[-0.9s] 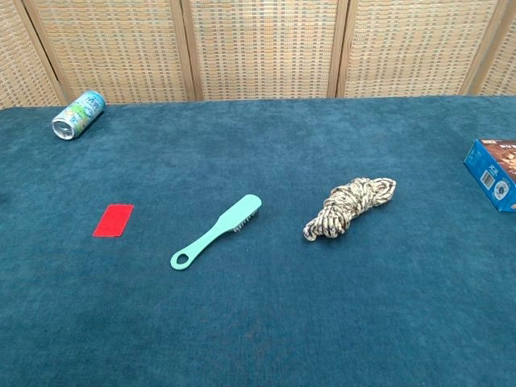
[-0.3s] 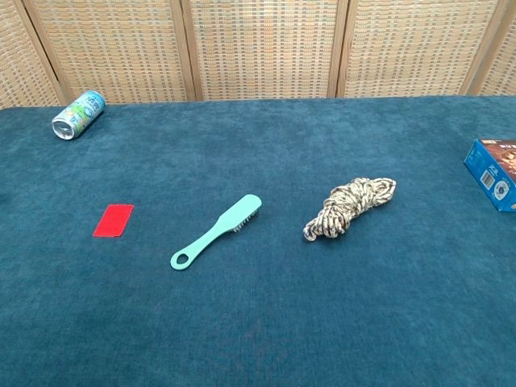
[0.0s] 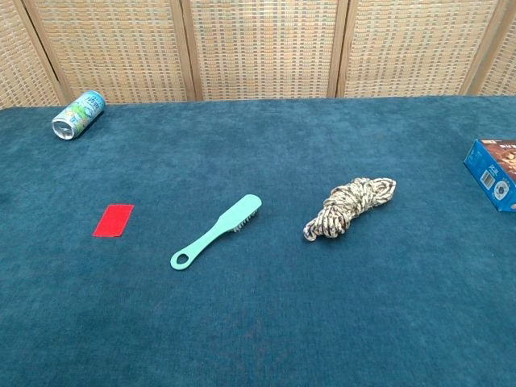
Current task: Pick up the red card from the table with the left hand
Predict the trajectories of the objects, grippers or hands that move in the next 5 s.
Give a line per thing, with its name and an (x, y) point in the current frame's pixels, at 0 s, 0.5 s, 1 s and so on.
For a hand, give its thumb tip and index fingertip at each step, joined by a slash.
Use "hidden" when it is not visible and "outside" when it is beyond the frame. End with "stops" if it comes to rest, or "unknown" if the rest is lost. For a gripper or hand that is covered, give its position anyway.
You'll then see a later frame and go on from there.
left robot hand: outside outside (0, 206)/(22, 136) (70, 226)/(94, 154) (103, 233)/(128, 162) (112, 233)/(138, 167) (119, 230)/(145, 170) (120, 210)/(148, 167) (110, 221)/(130, 193) (114, 229)/(130, 194) (110, 238)/(126, 202)

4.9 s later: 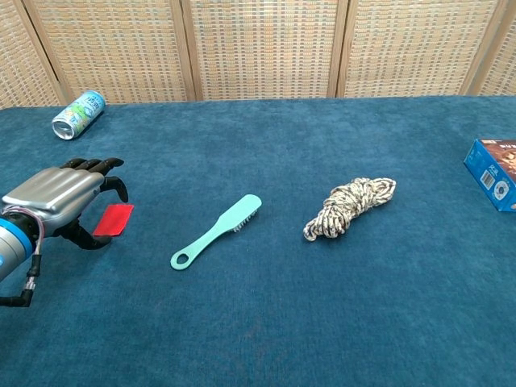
red card: (114, 220) (114, 220) (115, 219) (115, 218) (115, 217) (115, 216) (115, 216) (115, 212) (116, 205) (124, 180) (151, 154)
left robot hand: (110, 238)/(126, 202) (113, 238)/(129, 203) (112, 234)/(125, 210) (109, 232)/(119, 217) (108, 230)/(110, 225) (109, 226)/(111, 223) (109, 224)/(113, 220) (112, 214)/(116, 211) (114, 200)/(119, 197) (123, 169)/(127, 167) (145, 144)/(149, 140)

